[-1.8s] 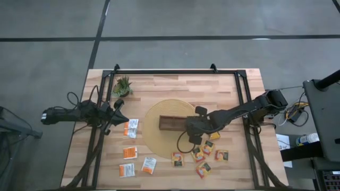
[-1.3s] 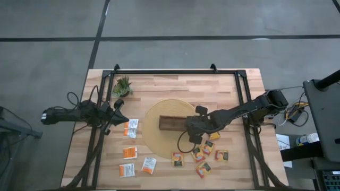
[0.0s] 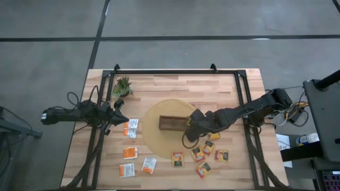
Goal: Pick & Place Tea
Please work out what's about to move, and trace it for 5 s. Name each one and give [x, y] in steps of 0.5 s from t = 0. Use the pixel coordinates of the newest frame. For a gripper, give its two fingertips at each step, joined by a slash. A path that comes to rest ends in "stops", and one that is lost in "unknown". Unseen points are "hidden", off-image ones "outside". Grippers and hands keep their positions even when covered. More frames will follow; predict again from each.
robot's right gripper: [192, 127]/[193, 126] [192, 125]/[194, 124] [192, 126]/[194, 125] [192, 125]/[193, 124] [191, 123]/[193, 122] [192, 132]/[193, 130] [195, 129]/[196, 127] [195, 123]/[196, 121] [192, 123]/[194, 121] [192, 122]/[193, 121] [192, 120]/[193, 118]

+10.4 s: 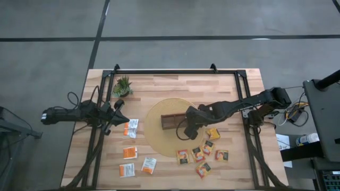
robot's right gripper: [188, 125]/[189, 123] [188, 125]/[189, 123] [187, 127]/[188, 125] [185, 132]/[186, 130] [184, 133]/[185, 131] [186, 139]/[187, 138] [187, 140]/[188, 138] [186, 141]/[187, 139] [189, 146]/[189, 144] [187, 152]/[187, 150] [183, 163]/[184, 160]

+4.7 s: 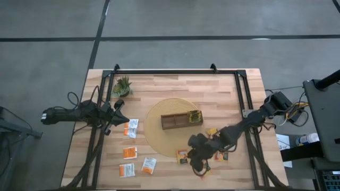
yellow and red tea packet: [183, 157] [183, 157] [183, 157] [183, 157] [183, 157] [183, 157] [183, 156] [182, 156] hidden hidden [180, 129]
robot's right gripper: [187, 157]/[188, 155] [182, 166]/[182, 163] [185, 164]/[185, 161] [185, 164]/[185, 161] [183, 159]/[183, 156] [184, 158]/[183, 156] [183, 155]/[183, 150] [182, 156]/[182, 147] [183, 154]/[183, 150] [181, 150]/[181, 150] [180, 128]/[180, 127]

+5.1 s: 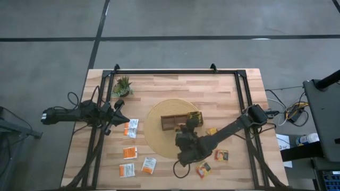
yellow and red tea packet: [180, 129] [180, 119] stops
robot's right gripper: [181, 125]/[181, 125] [182, 117]/[182, 117] [184, 114]/[184, 114] [184, 115]/[184, 114] [183, 116]/[184, 113] [182, 126]/[183, 122] [185, 127]/[185, 124] [183, 127]/[183, 125] [181, 126]/[181, 126] [181, 129]/[181, 128] [181, 130]/[182, 125]

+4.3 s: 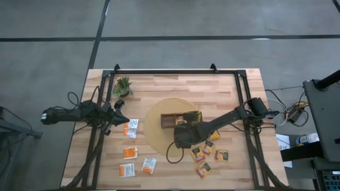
robot's right gripper: [181, 127]/[181, 127] [181, 130]/[181, 126] [180, 129]/[182, 124] [182, 122]/[184, 117] [180, 126]/[181, 122] [186, 126]/[186, 121] [182, 128]/[182, 124] [182, 129]/[182, 125] [183, 129]/[184, 125] stops

